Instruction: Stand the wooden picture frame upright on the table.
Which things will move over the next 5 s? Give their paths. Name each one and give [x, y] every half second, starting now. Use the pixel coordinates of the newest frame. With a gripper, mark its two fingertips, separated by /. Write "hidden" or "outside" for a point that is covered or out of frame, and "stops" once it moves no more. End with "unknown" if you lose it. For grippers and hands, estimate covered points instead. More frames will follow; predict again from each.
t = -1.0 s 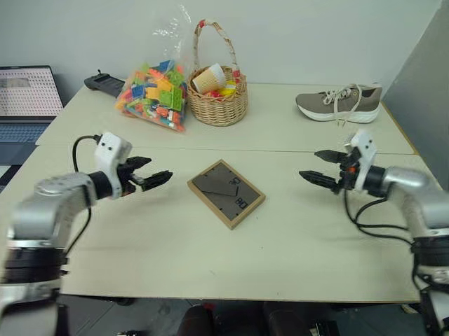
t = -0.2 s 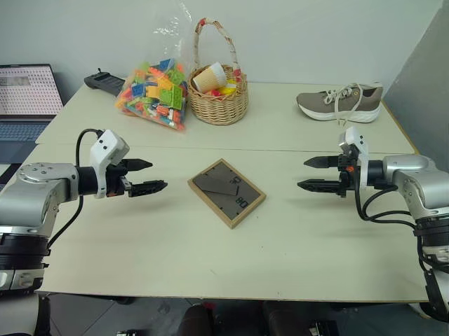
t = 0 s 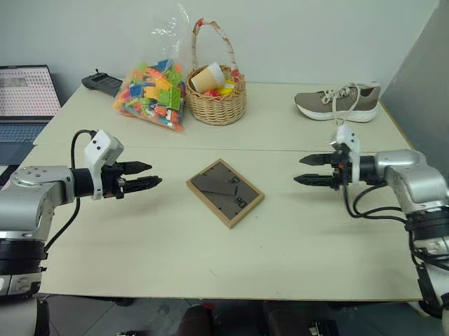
wooden picture frame: [227, 193] [227, 193] [236, 189] [239, 190] [244, 204] [248, 224] [248, 228] [241, 228] [228, 224] [226, 210] [230, 179]
left gripper: [152, 167]/[162, 180] [190, 183]/[190, 187] [213, 194]/[212, 197] [208, 195]/[207, 198] [215, 201]/[214, 204] [201, 216]/[202, 221] [205, 230]/[207, 232] [224, 242]/[227, 241] [232, 241]/[236, 239] [228, 233]/[232, 231] [230, 206]/[235, 204]
right gripper: [299, 161]/[293, 178] [259, 172]/[258, 176] [249, 186]/[250, 189] [266, 172]/[267, 174] [267, 191]/[268, 194] [280, 204]/[280, 206] [280, 215]/[280, 218] [265, 224]/[265, 227] [259, 220]/[259, 223] [263, 200]/[262, 206] [245, 160]/[237, 180]

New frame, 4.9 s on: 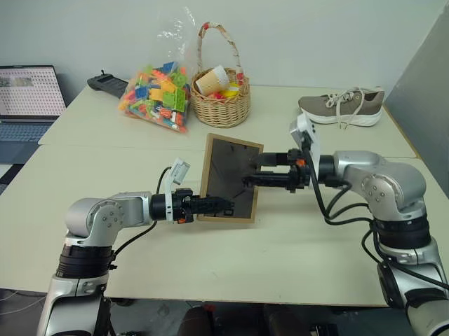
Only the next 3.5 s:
wooden picture frame: [230, 179] [230, 178] [232, 181] [235, 183] [238, 185] [228, 167] [218, 150] [226, 164]
left gripper: [230, 206]/[235, 204] [229, 205]/[234, 203] [230, 206]/[235, 204] [231, 208]/[236, 206] [233, 209]/[239, 207] [203, 197]/[215, 200] [176, 187]/[195, 197] [177, 187]/[196, 201]
right gripper: [248, 160]/[242, 180] [230, 160]/[215, 181] [239, 158]/[228, 178] [247, 156]/[241, 175] [254, 158]/[253, 173] [245, 161]/[242, 176] [234, 167]/[230, 178] [235, 178]/[233, 191]

